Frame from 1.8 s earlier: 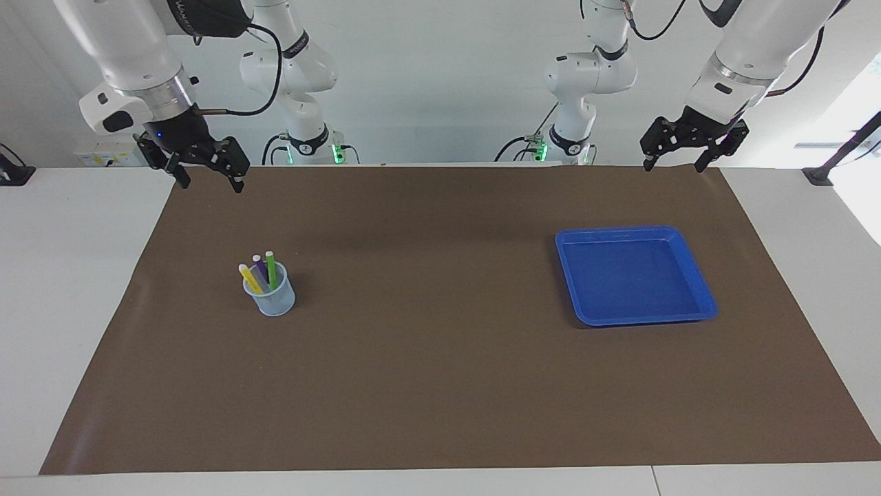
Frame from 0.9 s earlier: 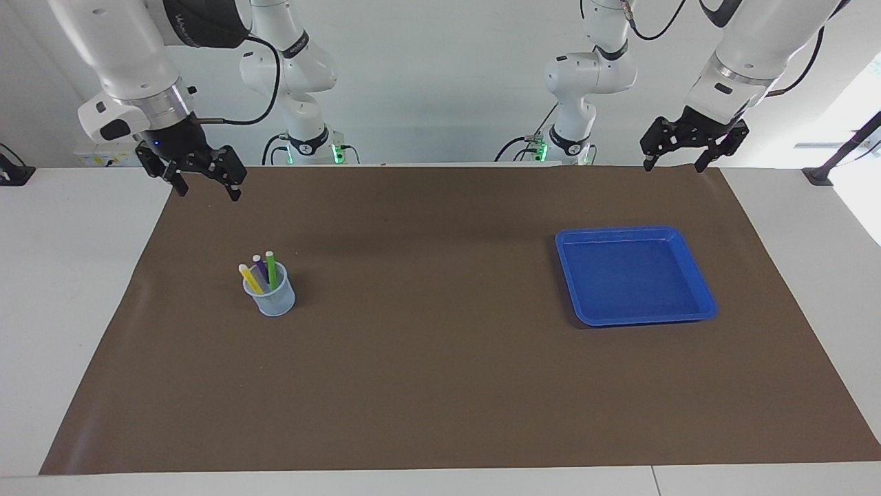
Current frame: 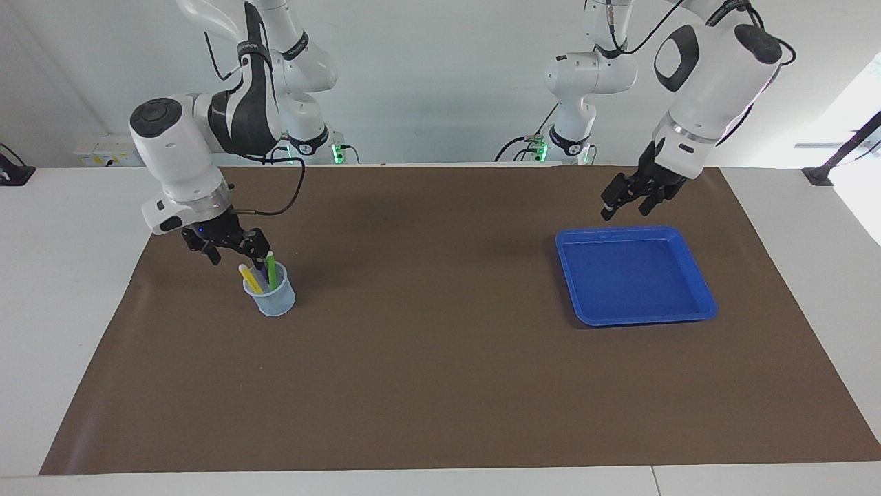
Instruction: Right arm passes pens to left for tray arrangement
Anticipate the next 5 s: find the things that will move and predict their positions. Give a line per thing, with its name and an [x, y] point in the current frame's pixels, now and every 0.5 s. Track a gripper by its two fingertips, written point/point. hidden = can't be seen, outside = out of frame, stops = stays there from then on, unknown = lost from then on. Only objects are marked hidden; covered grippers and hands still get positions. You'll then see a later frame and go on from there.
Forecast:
yellow pen: [256, 287] [257, 287] [256, 287] [251, 275] [277, 236] [358, 222] [436, 205] [472, 190] stops
robot's left gripper: [608, 216]/[643, 212] [576, 266]/[586, 245] [586, 282]/[567, 256] [594, 285]/[568, 259] [591, 279]/[563, 253] [553, 257]/[534, 226] [528, 246]/[514, 213] [498, 237]/[489, 201] [495, 226]/[490, 188] [495, 215]/[490, 179] [485, 208]/[483, 175]
robot's right gripper: [218, 260]/[259, 265] [230, 268]/[261, 271] [241, 272]/[248, 273] [224, 257]/[232, 258] [251, 218]/[258, 218] [338, 206]/[343, 206] [412, 189]/[416, 191] [449, 171]/[453, 173] stops

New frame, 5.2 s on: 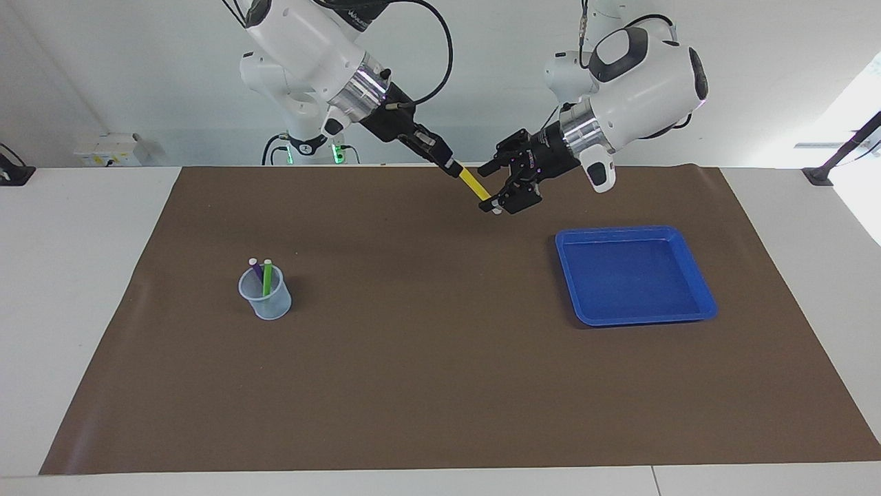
yellow pen: [478, 187] [478, 189] [478, 189] [479, 188] [479, 187] [493, 196] [545, 214] [588, 242] [612, 269] [613, 277] [608, 279]
robot's left gripper: [484, 207]/[482, 175] [478, 202]/[476, 178] [475, 198]/[474, 183] [474, 194]/[474, 187] [474, 193]/[474, 186] [488, 202]/[488, 196] [539, 219]/[542, 215] [601, 247]/[607, 245] [614, 278]/[621, 277] [611, 278]/[618, 278] [602, 283]/[609, 282]
robot's right gripper: [454, 170]/[458, 172] [454, 171]/[458, 173] [454, 171]/[458, 173] [453, 172]/[458, 174] [448, 172]/[459, 177] [400, 182]/[428, 194] [327, 193]/[364, 201] [237, 212]/[281, 217] [181, 206]/[228, 211] [175, 192]/[224, 195] [178, 192]/[227, 194]

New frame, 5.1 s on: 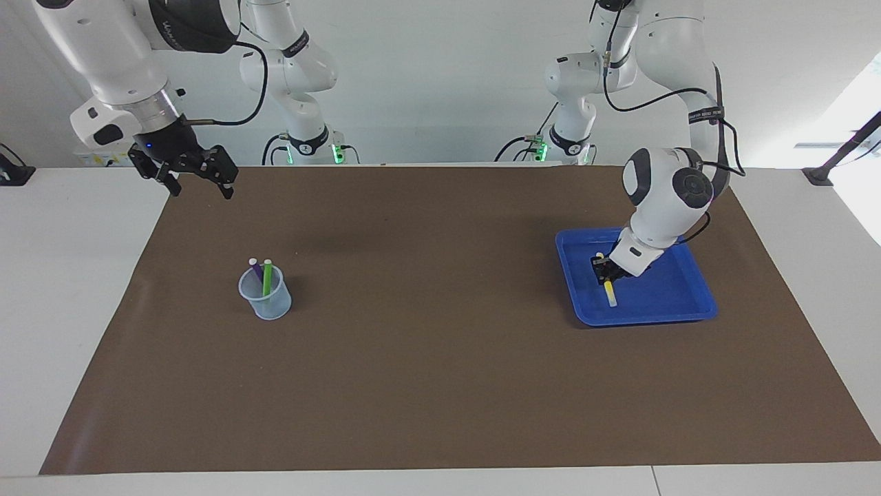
purple pen: [264, 284] [264, 284] [264, 284] [264, 284] [264, 284] [264, 284] [264, 284] [264, 284] [264, 282] [258, 266] [263, 248]
robot's left gripper: [602, 283]/[609, 283] [598, 283]/[614, 282] [592, 281]/[626, 279] [598, 287]/[628, 279] [637, 303]/[642, 284] [661, 313]/[651, 289] [678, 315]/[656, 289] [644, 296]/[623, 270] [622, 293]/[605, 266] [621, 291]/[605, 264] [611, 284]/[595, 256]
robot's right gripper: [178, 192]/[228, 194] [182, 192]/[231, 194] [183, 192]/[232, 195] [182, 192]/[231, 195] [181, 192]/[231, 194] [183, 195]/[233, 197] [202, 223]/[247, 225] [222, 255]/[263, 257] [241, 264]/[257, 264] [249, 265]/[257, 265] [239, 229]/[248, 229]

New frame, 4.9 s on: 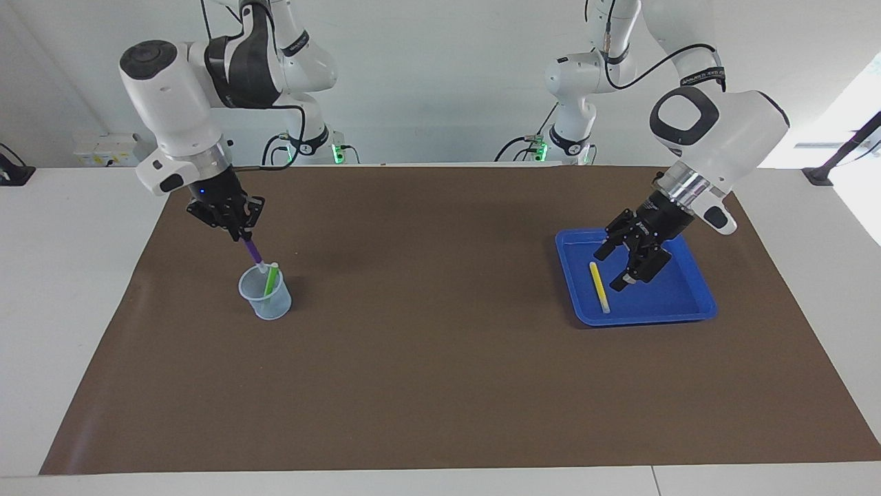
purple pen: [253, 252] [321, 227] [404, 211] [463, 201] [493, 191] [506, 184] [506, 182] [504, 181] [504, 180] [505, 179] [517, 185]
robot's left gripper: [617, 288]/[601, 260] [581, 262]/[567, 231] [549, 229]/[545, 199] [533, 211]/[528, 177] [517, 212]/[512, 176] [504, 206]/[502, 172] [501, 199]/[501, 171] [500, 194]/[500, 175] [498, 186]/[498, 180] [500, 185]/[500, 178] [507, 186]/[507, 180]
robot's right gripper: [239, 238]/[247, 238] [292, 208]/[299, 207] [384, 194]/[389, 195] [441, 187]/[446, 189] [473, 169]/[478, 170] [479, 165]/[485, 165] [479, 165]/[485, 166] [478, 166]/[484, 166] [478, 166]/[484, 166] [479, 165]/[486, 165] [434, 181]/[467, 185]

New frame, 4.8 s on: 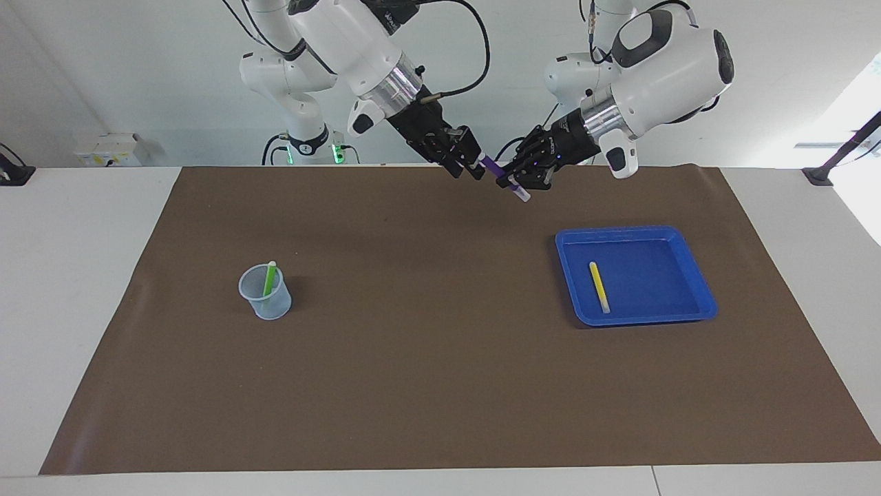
purple pen: [505, 179] [534, 192] [580, 209] [627, 240] [635, 267] [635, 269] [627, 275] stops
green pen: [267, 288] [267, 288] [267, 288] [267, 288] [267, 288] [267, 288] [267, 289] [257, 269] [313, 238] [387, 207] [454, 190]
robot's left gripper: [501, 184]/[501, 177] [529, 196]/[529, 191] [578, 212]/[582, 209] [627, 243]/[633, 242] [630, 270]/[636, 269] [631, 272]/[637, 271] [627, 275]/[637, 273] [619, 274]/[651, 268] [621, 274]/[654, 268] [608, 251]/[635, 238] [575, 218]/[583, 196]
robot's right gripper: [459, 174]/[479, 176] [401, 196]/[440, 200] [326, 215]/[366, 219] [267, 236]/[301, 245] [257, 248]/[282, 257] [262, 261]/[283, 269] [268, 266]/[274, 268] [258, 248]/[265, 251] [279, 207]/[287, 208] [375, 180]/[383, 177] [437, 162]/[444, 158]

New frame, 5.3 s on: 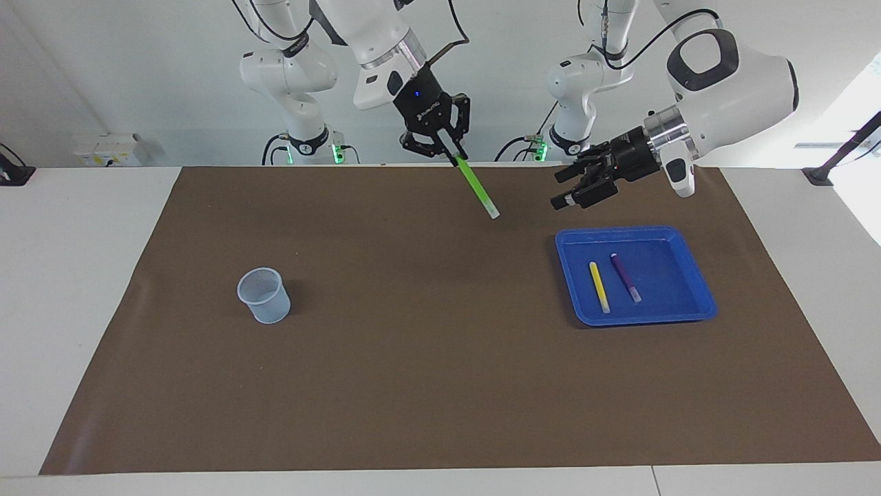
green pen: [476, 187] [505, 186] [515, 179] [515, 178] [514, 177] [512, 176] [517, 178] [526, 183] [558, 196] [623, 216] [663, 241]
robot's left gripper: [556, 204]/[559, 180] [532, 206]/[528, 180] [519, 204]/[516, 181] [515, 194]/[514, 175] [511, 188]/[511, 174] [508, 182]/[508, 177] [508, 182]/[508, 178] [513, 184]/[512, 180] [548, 200]/[548, 197] [618, 220]/[622, 217] [667, 252]/[673, 250]
robot's right gripper: [455, 163]/[463, 158] [485, 164]/[491, 158] [493, 156]/[499, 151] [493, 157]/[499, 152] [493, 157]/[499, 152] [493, 155]/[499, 150] [492, 156]/[500, 150] [467, 169]/[497, 146] [333, 199]/[385, 180] [237, 221]/[290, 214] [187, 209]/[238, 210]

